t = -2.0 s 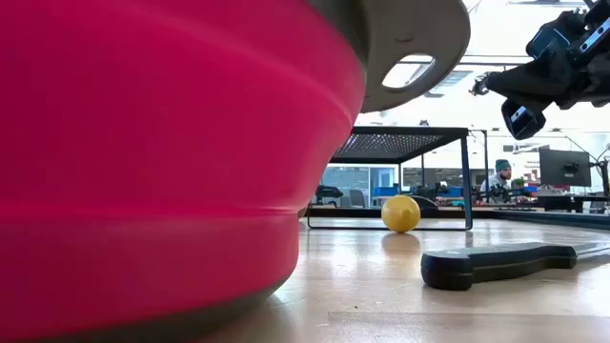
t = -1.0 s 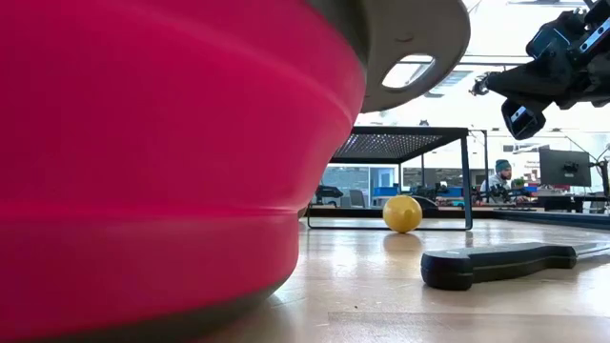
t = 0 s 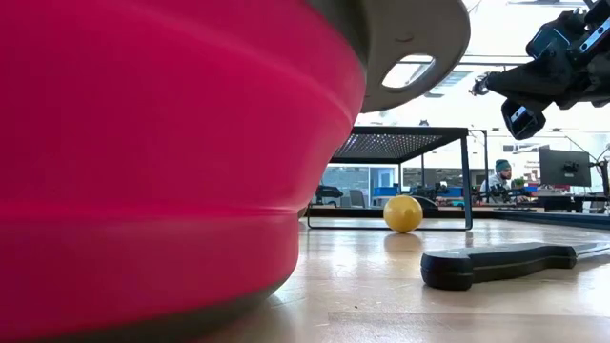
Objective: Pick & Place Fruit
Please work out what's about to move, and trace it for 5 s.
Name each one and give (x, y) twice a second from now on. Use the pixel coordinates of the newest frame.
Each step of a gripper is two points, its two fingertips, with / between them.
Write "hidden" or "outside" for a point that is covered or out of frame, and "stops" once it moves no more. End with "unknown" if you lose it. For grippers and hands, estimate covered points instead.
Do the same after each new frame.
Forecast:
robot's right gripper: (489, 86)/(489, 86) (489, 86)/(489, 86) (489, 86)/(489, 86) (489, 86)/(489, 86) (489, 86)/(488, 86) (488, 83)/(488, 83) (488, 81)/(488, 81) (488, 72)/(488, 72) (486, 79)/(486, 79) (482, 81)/(482, 81) (482, 82)/(482, 82)

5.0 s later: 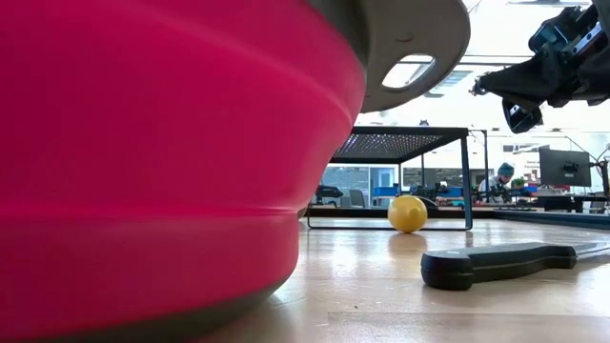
robot's right gripper: (482, 82)/(482, 82) (480, 78)/(480, 78) (480, 38)/(480, 38) outside outside outside outside outside outside/(408, 16) (488, 40)/(438, 82) (514, 145)/(456, 163)

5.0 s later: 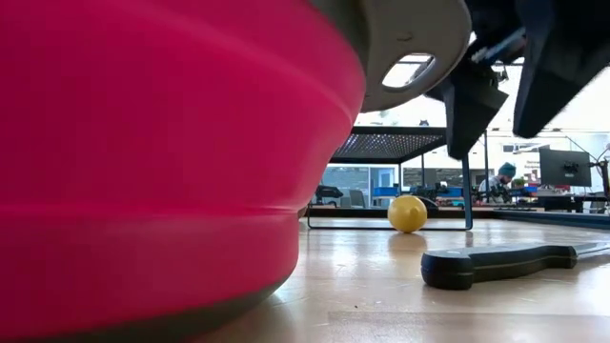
robot's right gripper: (514, 145)/(456, 163) (551, 223)/(482, 221) (570, 242)/(495, 237) (545, 247)/(483, 237) (558, 301)/(487, 272) (570, 309)/(495, 277) (571, 310)/(495, 279) (571, 312)/(496, 280) (571, 312)/(496, 280) (552, 304)/(500, 282) (537, 298)/(507, 284)

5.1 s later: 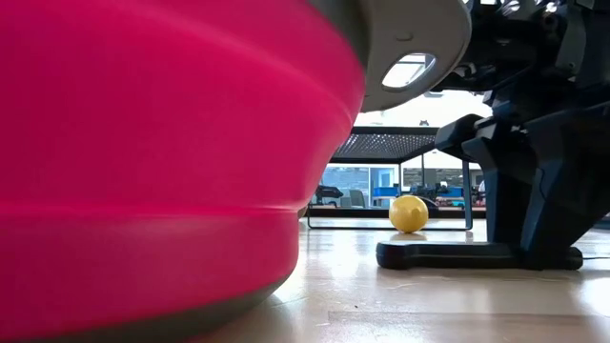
black-handled knife: (543, 256) (543, 255) (543, 255) (536, 234) (504, 165) (464, 100) (442, 77) (408, 43) hidden hidden hidden
robot's right gripper: (535, 297)/(508, 285) (529, 294)/(513, 287) (529, 294)/(513, 287) (515, 257)/(501, 253) (476, 184)/(468, 184) (433, 81)/(430, 85) (403, 59)/(403, 63) (359, 18)/(360, 22) (353, 52)/(355, 53) (341, 66)/(343, 67) (337, 90)/(339, 89)

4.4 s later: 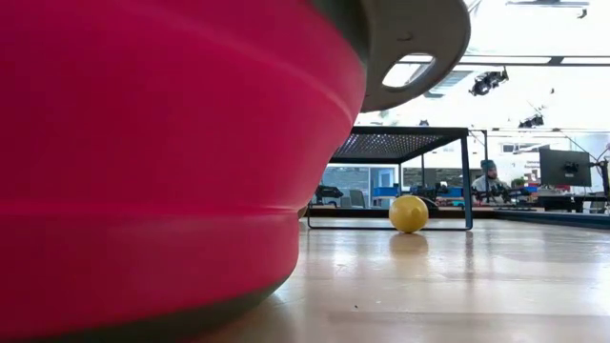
robot's right gripper: (344, 61)/(345, 62) (337, 80)/(339, 80) (342, 125)/(343, 125) (349, 143)/(350, 143) (351, 147)/(352, 147) (350, 147)/(352, 147) (349, 147)/(352, 147) (352, 133)/(356, 132) (361, 86)/(363, 88) (354, 65)/(354, 65) (356, 45)/(356, 45)

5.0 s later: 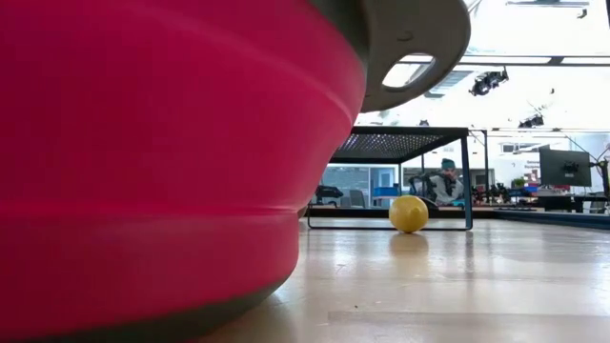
robot's left gripper: (150, 65)/(150, 65) (150, 64)/(150, 64) (150, 64)/(150, 64) (150, 64)/(150, 64) (150, 64)/(150, 64) (150, 64)/(150, 64) (143, 36)/(143, 36) (167, 21)/(167, 21) outside outside outside
robot's right gripper: (356, 45)/(356, 45) (359, 86)/(359, 86) (377, 76)/(377, 76) (396, 57)/(396, 57) (396, 62)/(396, 62) (382, 40)/(382, 40) (364, 35)/(364, 35) (356, 24)/(356, 24) (356, 25)/(356, 25) (366, 39)/(366, 39) outside

